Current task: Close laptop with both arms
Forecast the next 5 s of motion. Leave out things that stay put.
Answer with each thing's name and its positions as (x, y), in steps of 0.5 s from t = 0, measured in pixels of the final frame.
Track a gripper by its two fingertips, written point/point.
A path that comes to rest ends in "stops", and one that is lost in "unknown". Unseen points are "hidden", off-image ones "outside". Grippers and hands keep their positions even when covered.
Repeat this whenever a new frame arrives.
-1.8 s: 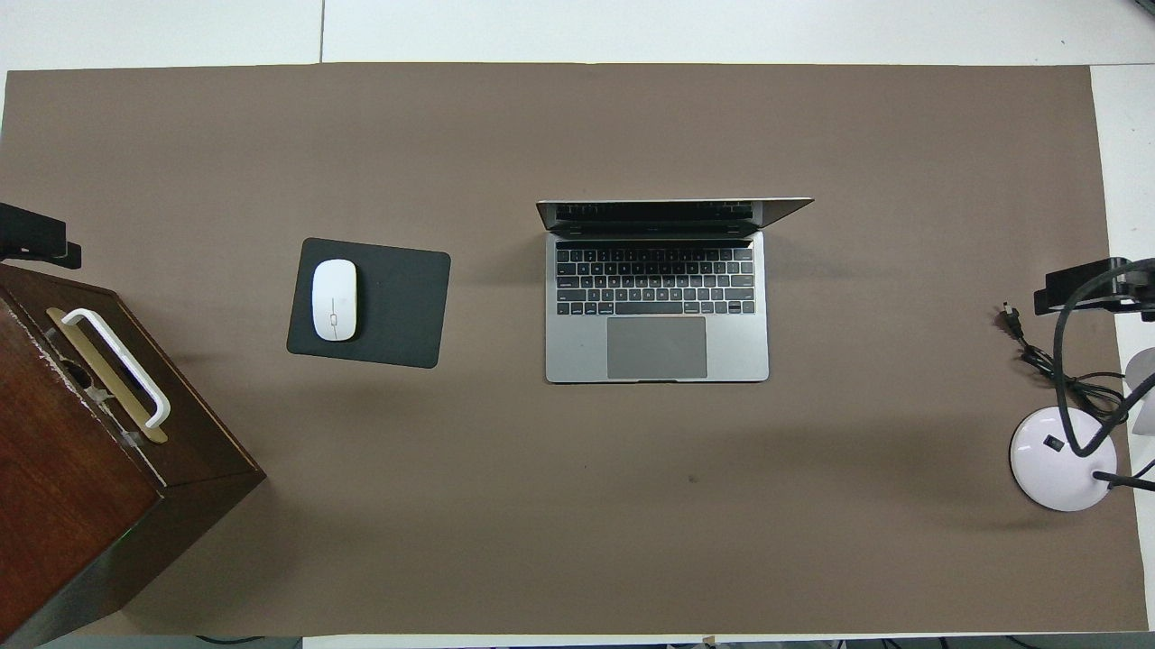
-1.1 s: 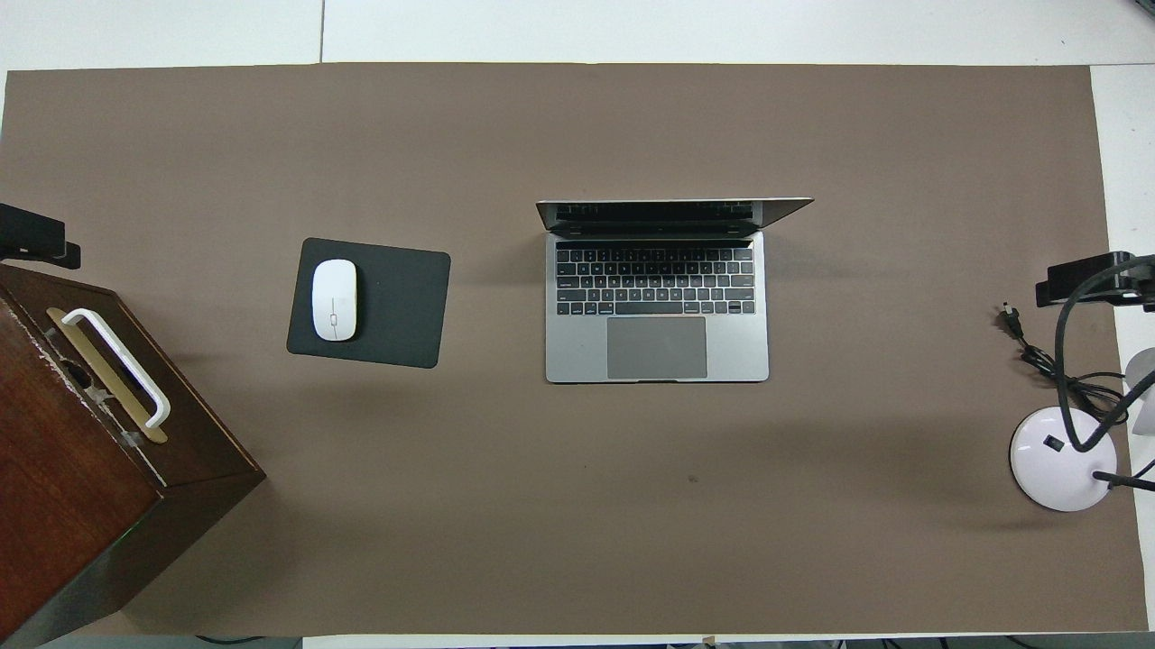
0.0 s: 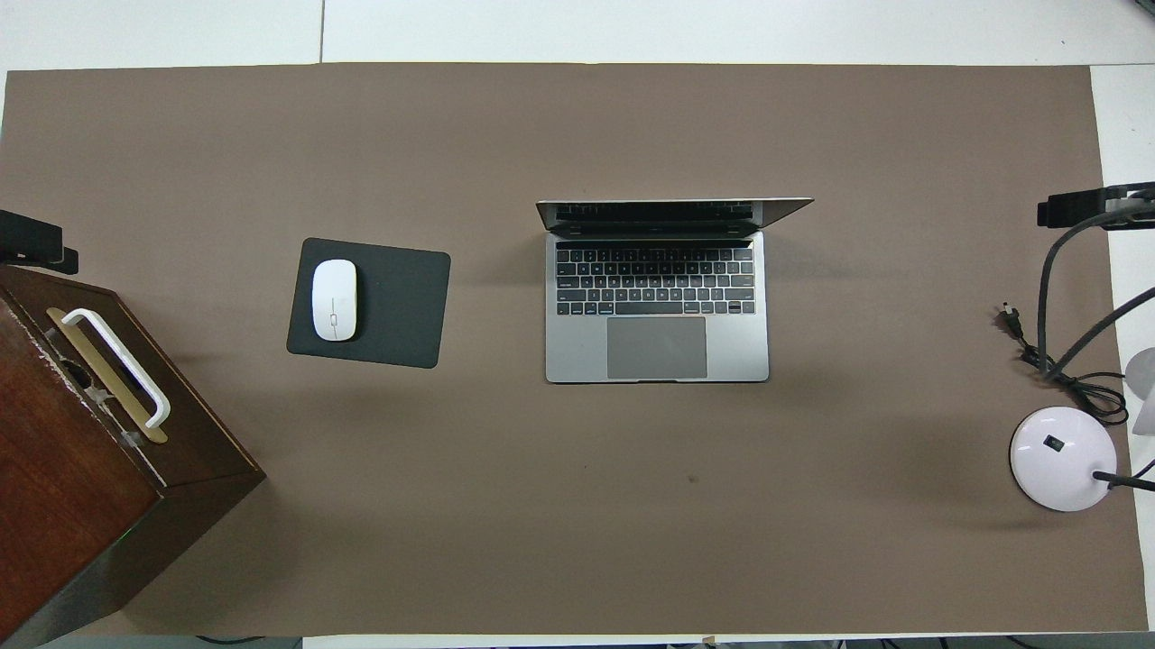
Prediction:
robot's left gripper: (64, 261)/outside (55, 262)/outside (28, 264)/(27, 264) (23, 238)/(22, 238) (39, 202)/(39, 203) (123, 227)/(122, 227) (234, 268)/(234, 268) (318, 312)/(317, 312) (388, 336)/(388, 336) (451, 350)/(451, 350) (498, 359)/(497, 359)
robot's right gripper: (1129, 209)/(1044, 212) (1057, 193)/(1053, 194) (1056, 187)/(1055, 188) (1052, 131)/(1051, 131) (949, 79)/(948, 79) (857, 86)/(856, 86) (814, 97)/(813, 97) (761, 112)/(760, 112) (729, 128)/(728, 128) (712, 137)/(712, 137) (708, 138)/(707, 138)

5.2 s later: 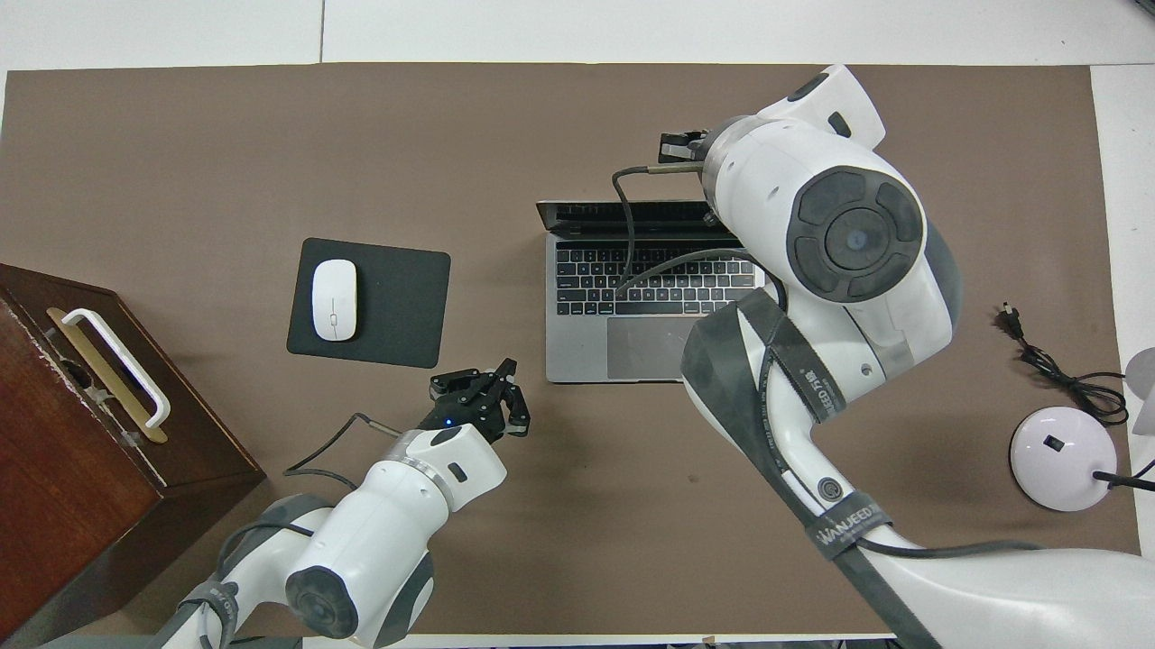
robot's left gripper: (513, 362)/(513, 362) (550, 346)/(549, 346) (561, 337)/(561, 337) (558, 342)/(557, 342) stops
robot's right gripper: (708, 138)/(707, 138) (699, 137)/(698, 137) (683, 142)/(682, 142) (675, 142)/(674, 142) (673, 141)/(672, 141) (665, 144)/(664, 144) (662, 153)/(661, 153) (650, 204)/(649, 204) (644, 260)/(644, 260) (642, 296)/(641, 296) (641, 303)/(640, 303)

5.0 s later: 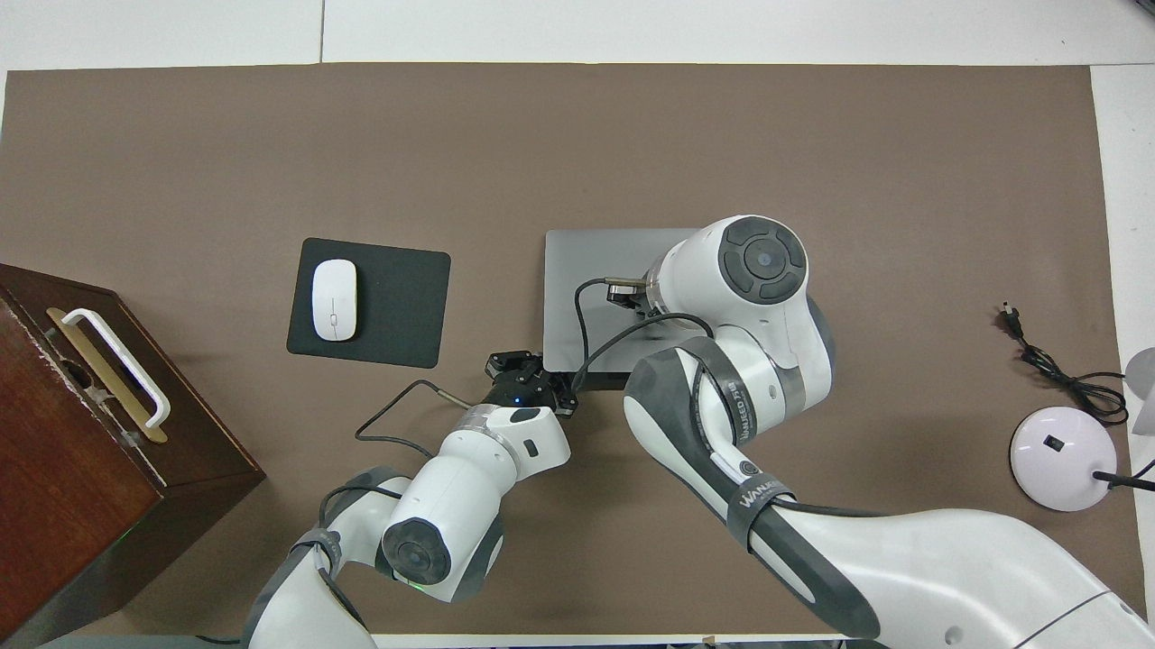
robot's left gripper: (556, 348)/(556, 347) (556, 348)/(555, 348) (556, 348)/(555, 348) (556, 348)/(555, 348) (554, 348)/(553, 348) (545, 347)/(544, 346) (540, 347)/(539, 346) (540, 366)/(540, 365) (535, 387)/(534, 387) (517, 381)/(516, 381) (482, 357)/(482, 357)
robot's right gripper: (641, 303)/(640, 303) (639, 306)/(639, 306) (644, 311)/(643, 311) (660, 310)/(659, 310) (809, 285)/(808, 285) (983, 277)/(982, 277) (1104, 300)/(1033, 302) outside/(1096, 313) outside/(1084, 321) outside/(1069, 314) outside/(1079, 293)

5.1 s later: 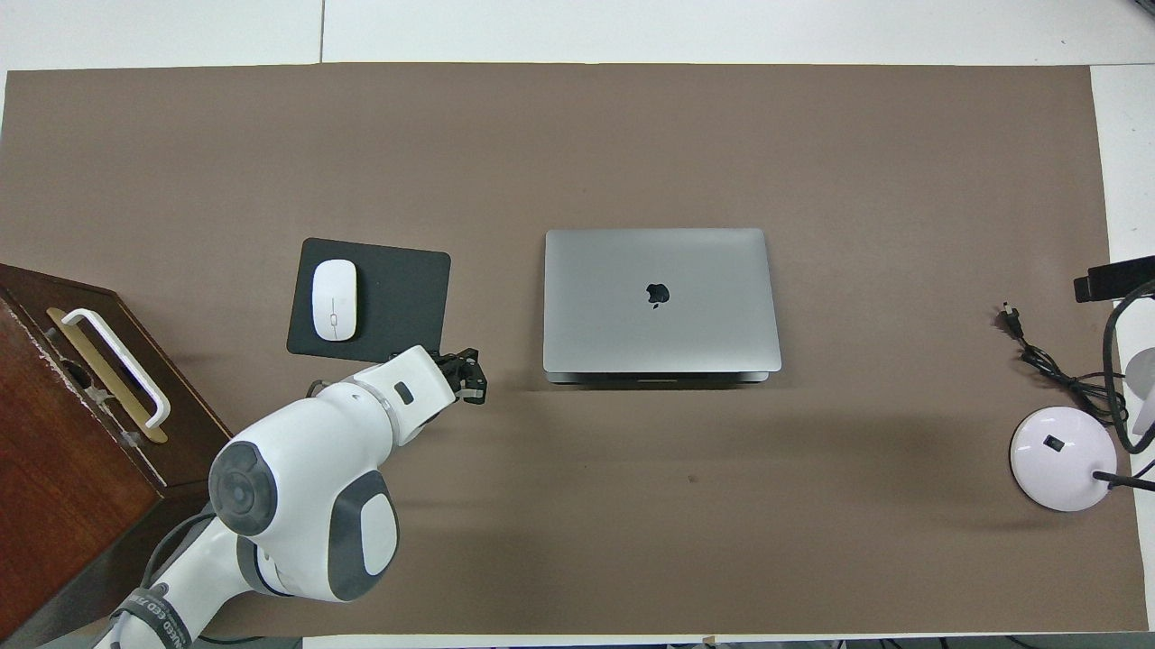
robot's left gripper: (473, 352)/(472, 352) (430, 331)/(430, 331) (374, 307)/(373, 307) (298, 299)/(297, 299) (201, 302)/(200, 302) (90, 293)/(89, 293) (84, 274)/(36, 278) (82, 242)/outside (95, 221)/(1, 240) stops
robot's right gripper: outside/(1083, 289) outside/(1073, 281) outside/(1071, 281) (1142, 280)/(1045, 280) (1143, 280)/(1046, 279) (1144, 279)/(1046, 279) (1147, 279)/(1049, 279) stops

